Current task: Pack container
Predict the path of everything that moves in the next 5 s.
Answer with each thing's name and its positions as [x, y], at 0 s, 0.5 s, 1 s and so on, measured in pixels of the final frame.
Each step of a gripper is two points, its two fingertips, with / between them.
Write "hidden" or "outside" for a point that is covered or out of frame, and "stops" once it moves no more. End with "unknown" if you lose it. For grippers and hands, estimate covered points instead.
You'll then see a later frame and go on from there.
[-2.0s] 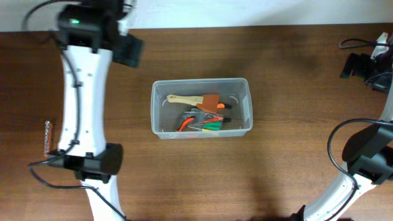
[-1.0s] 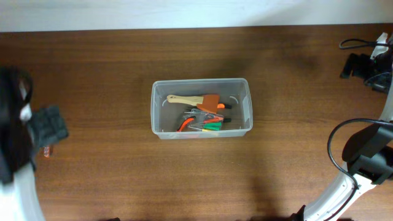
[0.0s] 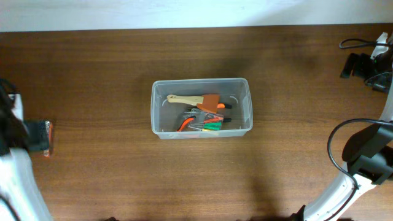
robot's left gripper: outside/[33, 139] [5, 144]/[42, 136] [11, 137]/[44, 132] [10, 128]/[44, 127] [26, 130]/[56, 129] [24, 132]/[55, 130] [25, 135]/[55, 133] [30, 141]/[59, 138] [27, 142]/[57, 139] [32, 138]/[61, 136] [32, 138]/[61, 136]

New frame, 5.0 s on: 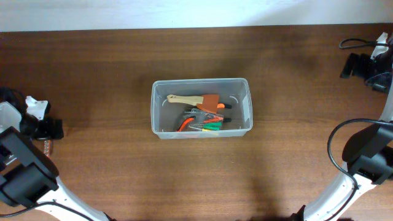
orange socket rail: [48, 139] [48, 139] [48, 139] [48, 139] [48, 139] [48, 139] [48, 138] [46, 109] [84, 68] [150, 67] [194, 85]
robot's left gripper: [32, 138]/[61, 136] [35, 140]/[63, 137] [35, 139]/[62, 137] [41, 138]/[56, 137] [44, 138]/[52, 137] [46, 138]/[50, 137] [46, 138]/[49, 137] [34, 107]/[37, 107] [85, 59]/[88, 60] [165, 66]/[167, 68] [204, 82]/[205, 85]

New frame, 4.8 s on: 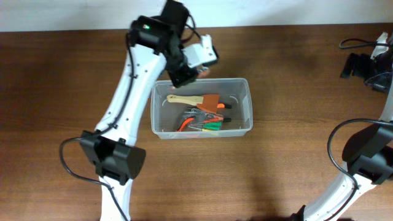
orange socket rail: [190, 80] [200, 93] [201, 101] [200, 106] stops
robot's left gripper: [196, 78]/[197, 81] [204, 90]/[205, 92] [204, 101]/[204, 103] [203, 106]/[204, 108] [202, 102]/[206, 113] [201, 74]/[208, 91] [141, 24]/[166, 46] [93, 27]/[135, 52] [83, 143]/[128, 167] [105, 177]/[142, 186] [108, 164]/[144, 171]

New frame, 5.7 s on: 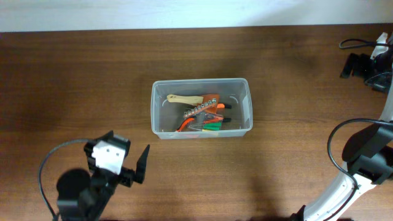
robot's left gripper: [114, 132]/[148, 145] [104, 131]/[140, 141] [104, 134]/[140, 142] [105, 137]/[139, 143] stops
robot's right gripper: [342, 76]/[372, 87] [342, 76]/[372, 87] [342, 76]/[372, 87] [342, 76]/[372, 87] [342, 76]/[372, 87] [342, 76]/[372, 87] [342, 76]/[372, 87] [342, 75]/[372, 86] [354, 31]/[392, 39] [320, 82]/[365, 83] [305, 120]/[348, 118]

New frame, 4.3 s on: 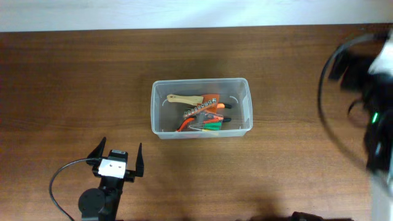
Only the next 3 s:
robot's right gripper: [338, 51]/[382, 56] [311, 109]/[357, 107] [300, 127]/[341, 125] [287, 129]/[324, 126] [276, 136]/[309, 133] stops

